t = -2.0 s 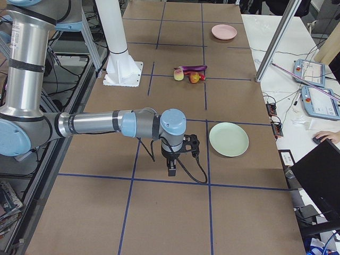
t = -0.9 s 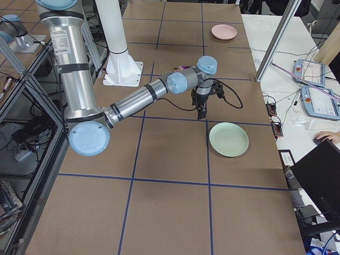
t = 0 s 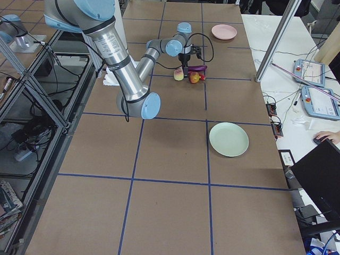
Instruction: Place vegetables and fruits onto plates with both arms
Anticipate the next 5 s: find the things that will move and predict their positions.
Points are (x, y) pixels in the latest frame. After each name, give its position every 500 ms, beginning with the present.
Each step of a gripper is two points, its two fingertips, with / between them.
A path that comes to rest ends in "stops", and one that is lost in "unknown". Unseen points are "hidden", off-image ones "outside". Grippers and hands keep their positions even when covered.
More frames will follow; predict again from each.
yellow-pink peach: (178, 75) (178, 75) (178, 75) (178, 75) (178, 72) (178, 70) (194, 71) (214, 98) (225, 123) (226, 137) (227, 138)
robot's right gripper: (184, 70)/(185, 78) (181, 66)/(182, 74) (180, 67)/(182, 74) (181, 72)/(182, 79) (181, 75)/(183, 80) (181, 70)/(182, 75) (197, 70)/(198, 76) (217, 93)/(222, 100) (228, 125)/(234, 132) (225, 136)/(231, 144) (229, 135)/(237, 147)

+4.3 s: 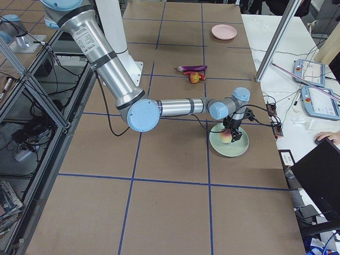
purple eggplant: (192, 69) (192, 69) (192, 69) (192, 69) (192, 69) (192, 69) (193, 68) (194, 67) (195, 65) (209, 45) (223, 26)
robot's left gripper: outside outside outside (198, 5)/(196, 9) (192, 26)/(190, 32) (186, 50)/(186, 57) (184, 63)/(185, 70) (182, 68)/(182, 71) (183, 67)/(184, 70) (200, 51)/(201, 52) (214, 30)/(216, 32)
robot's right gripper: (226, 133)/(232, 141) (227, 135)/(235, 146) (229, 137)/(237, 150) (204, 149)/(211, 165) (178, 161)/(182, 179) stops

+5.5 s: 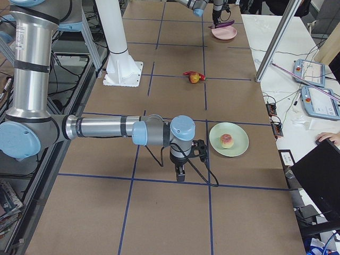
red-yellow pomegranate: (194, 78) (194, 78) (194, 78) (194, 78) (194, 78) (194, 78) (194, 78) (194, 78) (196, 78) (204, 78) (213, 87)
robot's left gripper: (214, 27)/(215, 29) (213, 25)/(215, 30) (214, 16)/(215, 20) (207, 12)/(208, 16) (205, 11)/(205, 16) (204, 12)/(204, 17) stops
robot's right gripper: (177, 160)/(179, 178) (177, 159)/(180, 177) (183, 143)/(187, 161) (196, 113)/(200, 127) (195, 84)/(197, 96) (193, 70)/(194, 80) (193, 67)/(194, 75) (193, 71)/(194, 78) (192, 75)/(194, 82) (197, 74)/(200, 80) (215, 84)/(221, 91)

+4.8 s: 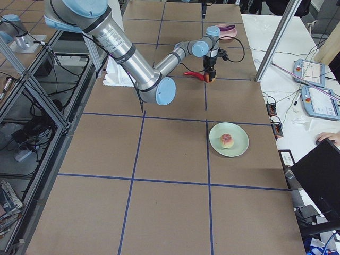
red-yellow pomegranate: (209, 78) (217, 97) (225, 117) (230, 129) stops
red chili pepper: (195, 75) (195, 75) (195, 75) (195, 75) (195, 75) (195, 75) (195, 75) (195, 75) (197, 73) (206, 63) (216, 52)
robot's left gripper: (203, 14)/(203, 19) (203, 14)/(203, 19) (203, 14)/(203, 19) (203, 15)/(203, 19) (202, 24)/(201, 29) (197, 42)/(195, 47) (197, 58)/(196, 65) (198, 69)/(197, 76) (197, 73)/(196, 79) (201, 73)/(201, 75) (216, 54)/(216, 56)
robot's right gripper: (206, 75)/(210, 82) (223, 102)/(230, 108) (225, 125)/(233, 133) (226, 122)/(235, 133) (234, 121)/(241, 134) (214, 146)/(220, 161) (195, 161)/(198, 179) (192, 160)/(195, 177) stops

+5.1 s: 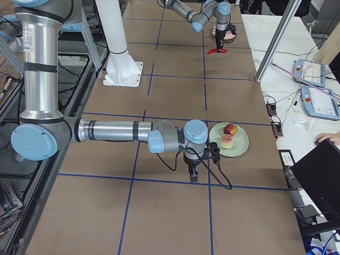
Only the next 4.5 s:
red chili pepper: (217, 51) (222, 38) (225, 29) (225, 31) (225, 33) stops
robot's left gripper: (217, 51)/(218, 53) (226, 30)/(227, 32) (225, 28)/(226, 31) (223, 23)/(223, 29) (215, 8)/(214, 13) outside/(199, 2) outside outside stops
robot's right gripper: (190, 161)/(193, 179) (189, 162)/(191, 180) (188, 162)/(191, 180) (187, 163)/(189, 181) (184, 164)/(186, 182) (180, 165)/(180, 183) (171, 162)/(172, 180) stops

